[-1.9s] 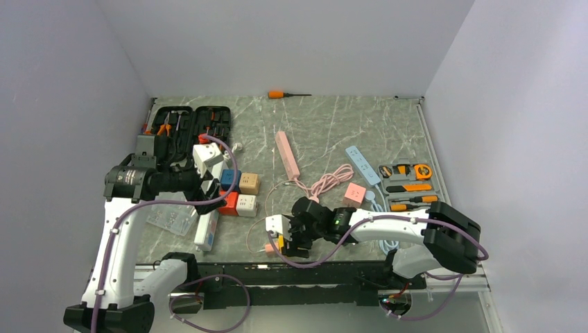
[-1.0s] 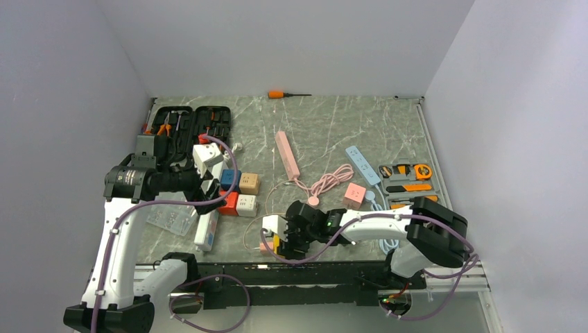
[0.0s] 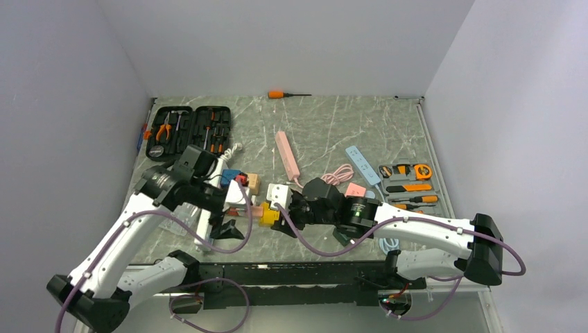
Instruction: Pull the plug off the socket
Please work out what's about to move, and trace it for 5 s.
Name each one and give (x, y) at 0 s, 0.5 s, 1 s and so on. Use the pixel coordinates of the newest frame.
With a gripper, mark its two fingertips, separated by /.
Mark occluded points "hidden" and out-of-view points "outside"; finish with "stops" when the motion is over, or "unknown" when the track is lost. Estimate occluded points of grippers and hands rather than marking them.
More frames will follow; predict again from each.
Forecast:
yellow cube socket: (270, 214) (274, 214) (277, 206) (286, 212) (314, 191) hidden hidden hidden (334, 199) stops
small pink charger plug: (254, 212) (258, 210) (262, 200) (252, 184) (246, 166) (264, 138) (267, 137) (269, 137) (267, 137) (270, 128) (308, 123)
robot's left gripper: (252, 206)/(245, 237) (261, 196)/(257, 222) (261, 200)/(260, 210) (246, 181)/(246, 190) (241, 173)/(242, 182) (264, 137)/(265, 148) (278, 129)/(278, 141) (276, 132)/(276, 145) (273, 135)/(273, 147) (272, 128)/(273, 140) (312, 114)/(314, 124)
robot's right gripper: (272, 226)/(275, 205) (273, 224)/(276, 203) (276, 215)/(280, 195) (287, 222)/(292, 203) (312, 196)/(326, 186) (328, 204)/(344, 201) (322, 188)/(348, 186) (293, 188)/(316, 175) (278, 184)/(294, 171) (324, 134)/(325, 133) (384, 158)/(384, 158)

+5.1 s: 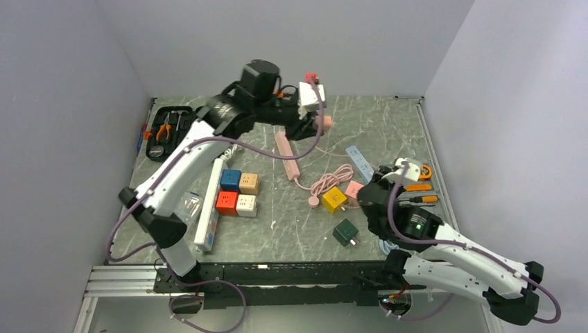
small pink charger plug: (323, 122) (343, 146) (344, 160) (338, 172) (331, 184) (331, 187) hidden hidden hidden hidden hidden
white power strip: (211, 204) (211, 204) (211, 204) (211, 204) (211, 204) (211, 204) (212, 204) (213, 204) (225, 204) (235, 203) (235, 202)
red cube socket: (227, 202) (227, 202) (227, 202) (227, 202) (227, 202) (227, 203) (229, 203) (231, 204) (240, 207) (249, 210) (249, 210)
white cube socket: (246, 205) (246, 205) (246, 205) (246, 205) (246, 205) (246, 205) (248, 205) (249, 205) (258, 214) (263, 223) (261, 225)
blue cube socket: (231, 179) hidden hidden hidden (231, 179) (231, 179) (232, 180) (232, 180) (250, 186) (264, 191) (267, 193)
tan cube socket: (249, 183) (249, 183) (249, 183) (249, 183) (249, 183) (249, 183) (250, 183) (251, 183) (266, 194) (278, 204) (279, 208)
robot's left gripper: (323, 123)/(324, 133) (340, 151)/(341, 158) (351, 171)/(353, 177) (340, 177)/(347, 196) (302, 124)/(314, 145) (207, 151)/(225, 165) (200, 208)/(217, 223) (206, 206)/(220, 221) (224, 207)/(229, 217) (219, 196)/(230, 218) (218, 212)/(227, 231)
robot's right gripper: (376, 170)/(379, 171) (359, 200)/(380, 208) (367, 194)/(384, 202) (358, 178)/(379, 184) (339, 161)/(369, 164) (288, 163)/(315, 153) (288, 165)/(314, 155) (296, 168)/(321, 159) (305, 173)/(326, 166) (287, 189)/(309, 179) (270, 193)/(289, 182)

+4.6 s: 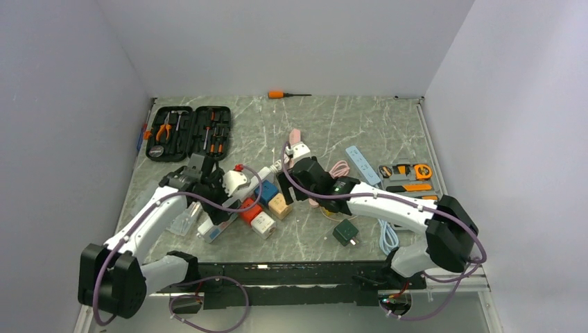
white power strip: (236, 203) (235, 202) (233, 201) (231, 197) (230, 194) (237, 193) (243, 193) (246, 194) (248, 194) (247, 194) (240, 191)
tan cube socket: (279, 206) (279, 209) (279, 211) (278, 209) (277, 207) (284, 210) (290, 213) (293, 217) (293, 218) (293, 220) (284, 213)
pink power strip: (294, 153) (296, 153) (298, 153) (298, 153) (298, 153) (303, 153) (307, 153) (309, 154) (309, 153) (308, 153) (304, 149)
robot's left gripper: (217, 197)/(229, 219) (218, 212)/(226, 226) (217, 211)/(222, 218) (217, 201)/(221, 207) (216, 201)/(221, 208) (223, 200)/(227, 207) (226, 202)/(230, 209) (228, 203)/(232, 211) (228, 202)/(232, 210) (228, 205)/(232, 213) (215, 200)/(221, 208)
robot's right gripper: (284, 191)/(305, 180) (268, 194)/(286, 183) (258, 193)/(276, 181) (258, 196)/(277, 186) (258, 197)/(272, 190) (266, 199)/(280, 192) (271, 201)/(285, 194) (275, 207)/(289, 199) (276, 205)/(290, 198) (278, 213)/(292, 205) (269, 211)/(287, 200)

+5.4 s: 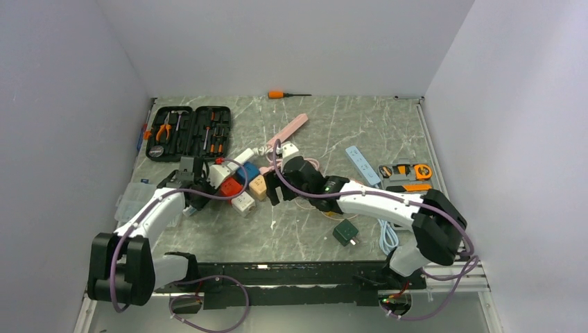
white power strip: (219, 182) (225, 186) (234, 190) (239, 195) (241, 194) (240, 194) (240, 194) (238, 194) (233, 182) (236, 185) (238, 187)
red cube socket: (231, 189) (238, 195) (247, 202) (252, 207) (255, 208) (254, 207) (253, 209) (252, 212) (261, 226) stops
white cube socket: (243, 203) (251, 209) (260, 218) (264, 224) (266, 224) (266, 224) (266, 226) (263, 228) (274, 243) stops
blue cube socket: (247, 173) (254, 178) hidden (270, 192) (273, 193) (273, 192) hidden (274, 190) (265, 178) hidden (272, 188)
tan cube socket: (259, 187) (268, 194) (278, 208) (283, 210) (285, 210) hidden (284, 210) hidden (277, 193) hidden (283, 204)
coiled pink cord: (296, 166) (297, 166) (308, 168) (312, 171) stops
robot's left gripper: (196, 196)/(203, 202) (205, 200)/(211, 207) (216, 202)/(221, 209) (219, 207)/(224, 214) (222, 207)/(226, 214) (222, 205)/(226, 212) (221, 207)/(225, 213) (217, 208)/(222, 214) (211, 194)/(216, 200) (216, 198)/(221, 205) (216, 199)/(221, 206)
robot's right gripper: (267, 193)/(288, 182) (255, 198)/(275, 185) (247, 212)/(264, 197) (251, 216)/(267, 201) (266, 205)/(282, 192) (249, 216)/(264, 202) (244, 213)/(261, 199) (240, 209)/(254, 199) (249, 227)/(261, 215) (255, 214)/(274, 197) (265, 198)/(285, 183)

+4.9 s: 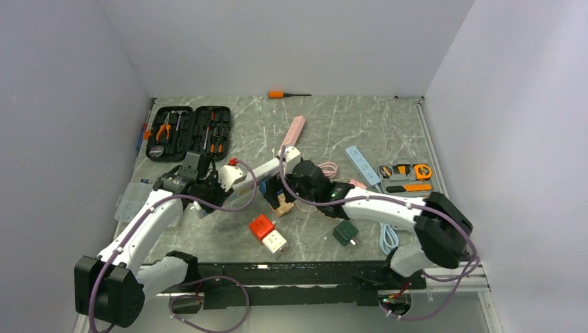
small pink charger plug: hidden (317, 185) (317, 185) (317, 185) (317, 185) (317, 185) (318, 185) (319, 186) (334, 189) stops
white power strip: (238, 187) (238, 187) (238, 186) (233, 167) (243, 156) (226, 150) (230, 161) (237, 172) stops
blue cube socket: (272, 188) hidden hidden hidden (292, 209) stops
tan cube socket: (283, 204) (282, 205) (284, 210) (295, 232) (299, 228) stops
coiled pink cord: (314, 172) (314, 172) (314, 172) (312, 171) (312, 171) (311, 171) (315, 169) (320, 167) (337, 167) stops
robot's left gripper: (216, 199)/(221, 206) (216, 199)/(221, 205) (217, 199)/(221, 206) (210, 183)/(216, 190) (220, 173)/(226, 180) (209, 170)/(216, 175) (210, 187)/(216, 191) (220, 190)/(227, 196) (220, 171)/(236, 189) (217, 165)/(232, 185) (208, 175)/(224, 195)
robot's right gripper: (264, 194)/(285, 180) (260, 196)/(281, 183) (262, 194)/(276, 186) (274, 217)/(288, 208) (282, 204)/(303, 195) (304, 152)/(323, 149) (287, 174)/(304, 170) (304, 169)/(314, 170) (339, 170)/(345, 172) (314, 161)/(325, 162) (278, 144)/(285, 144)

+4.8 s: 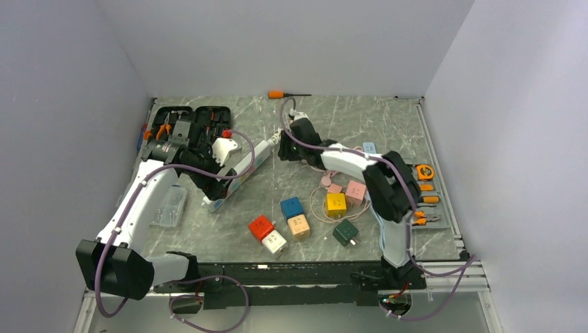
red cube socket: (261, 227) (261, 227) (261, 227) (261, 227) (262, 228) (269, 221) (276, 216) (275, 216) (276, 213) (272, 213) (269, 216)
white cube socket: (275, 243) (275, 243) (275, 243) (275, 243) (276, 244) (276, 238) (273, 233) (272, 233) (266, 229) hidden (250, 217)
robot's left gripper: (210, 176)/(226, 196) (205, 176)/(222, 196) (202, 172)/(220, 192) (190, 170)/(212, 186) (183, 184)/(206, 199) (183, 186)/(206, 201) (184, 187)/(207, 202) (184, 187)/(207, 202) (183, 184)/(206, 200) stops
robot's right gripper: (279, 154)/(288, 153) (300, 141)/(306, 142) (314, 145)/(326, 149) (266, 180)/(286, 171) (255, 231)/(272, 211) (253, 229)/(269, 210) (262, 203)/(281, 189) (288, 224)/(289, 224) (283, 239)/(283, 239) (251, 239)/(254, 234) (242, 235)/(252, 215)

